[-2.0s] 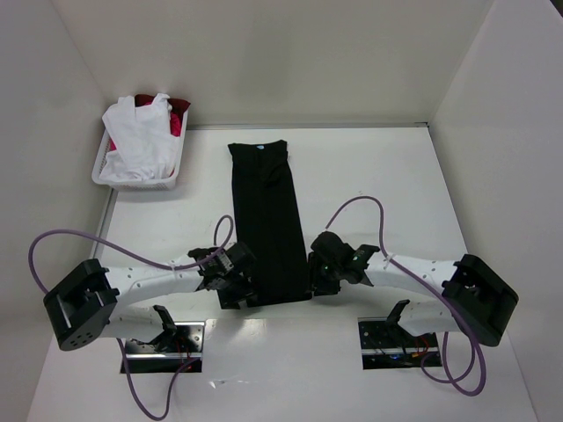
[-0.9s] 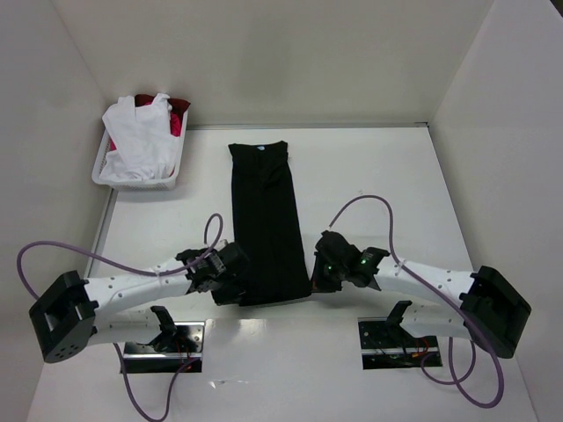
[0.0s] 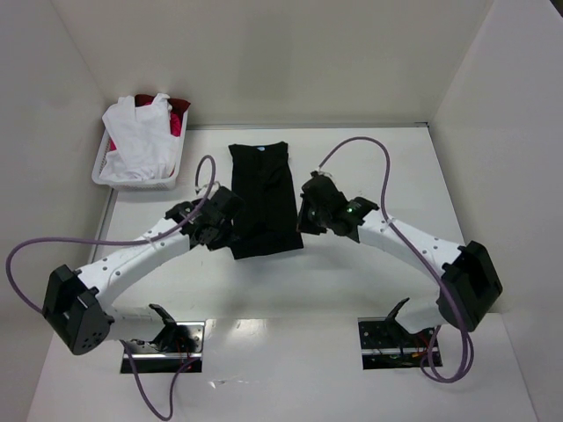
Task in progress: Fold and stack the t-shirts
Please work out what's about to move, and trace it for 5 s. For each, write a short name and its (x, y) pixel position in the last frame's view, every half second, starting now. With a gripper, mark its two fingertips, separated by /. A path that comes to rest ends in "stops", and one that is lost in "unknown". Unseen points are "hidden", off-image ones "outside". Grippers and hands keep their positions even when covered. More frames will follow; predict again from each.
black t-shirt: (264, 201) (262, 196) (262, 192) stops
robot's left gripper: (228, 241)/(228, 241) (231, 212)/(231, 212) (232, 199)/(232, 199) (219, 196)/(242, 193) (231, 191)/(237, 190) (240, 219)/(248, 218) (241, 198)/(251, 197) (232, 178)/(251, 176) (233, 185)/(246, 183) (239, 199)/(251, 197) (233, 183)/(251, 179)
robot's right gripper: (296, 227)/(296, 227) (294, 203)/(294, 203) (289, 198)/(289, 198) (280, 187)/(297, 190) (287, 181)/(289, 182) (283, 211)/(285, 211) (276, 191)/(280, 191) (282, 179)/(286, 179) (287, 177)/(296, 178) (294, 191)/(305, 193) (297, 203)/(309, 205)

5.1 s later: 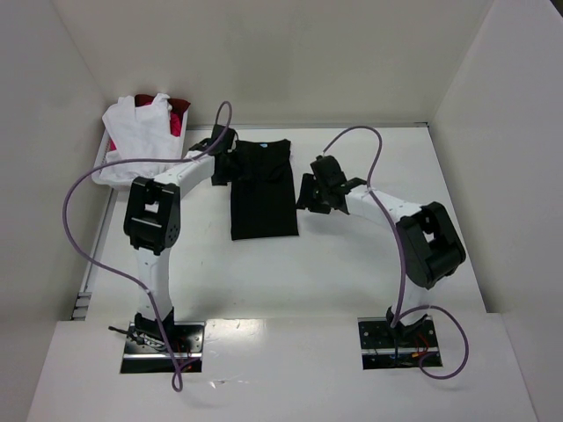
black t-shirt: (263, 189) (263, 189) (263, 189) (263, 189) (264, 196) (266, 210) (272, 227) (273, 217) (270, 208) (268, 202) (268, 202)
robot's left gripper: (228, 184)/(250, 179) (217, 220)/(240, 215) (226, 238)/(244, 232) (229, 239)/(241, 235) (237, 234)/(237, 234) (244, 258)/(244, 258) (238, 267)/(238, 267) (242, 224)/(242, 224) (238, 188)/(240, 188) (218, 175)/(242, 168) (219, 202)/(243, 195)
robot's right gripper: (296, 206)/(310, 209) (291, 232)/(305, 233) (292, 235)/(302, 236) (291, 231)/(298, 232) (294, 231)/(294, 231) (296, 245)/(296, 245) (309, 254)/(309, 254) (310, 212)/(310, 212) (302, 185)/(303, 185) (304, 159)/(319, 164) (295, 191)/(316, 196)

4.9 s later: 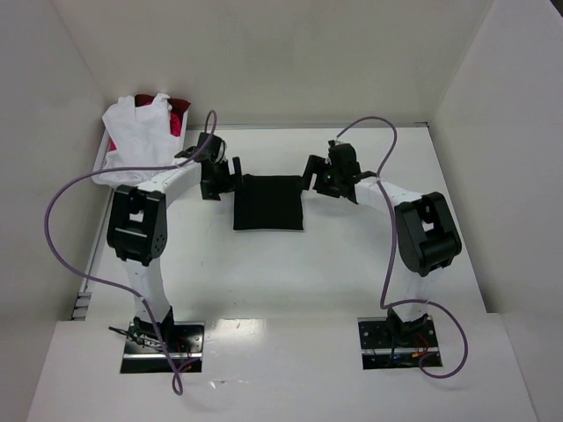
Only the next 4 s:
black t-shirt: (268, 202) (268, 202) (268, 202) (289, 184) (338, 153) (381, 147) (406, 156) stops
robot's left gripper: (220, 198)/(244, 192) (215, 202)/(240, 194) (211, 196)/(237, 188) (206, 196)/(232, 190) (203, 194)/(230, 188) (202, 189)/(229, 184) (203, 190)/(230, 185) (195, 182)/(223, 178) (186, 196)/(215, 193)
robot's right gripper: (298, 185)/(318, 190) (288, 197)/(308, 201) (287, 198)/(294, 200) (298, 188)/(298, 188) (369, 142)/(369, 142) (415, 144)/(415, 144) (414, 139)/(440, 145) (377, 129)/(407, 138) (378, 162)/(407, 171)

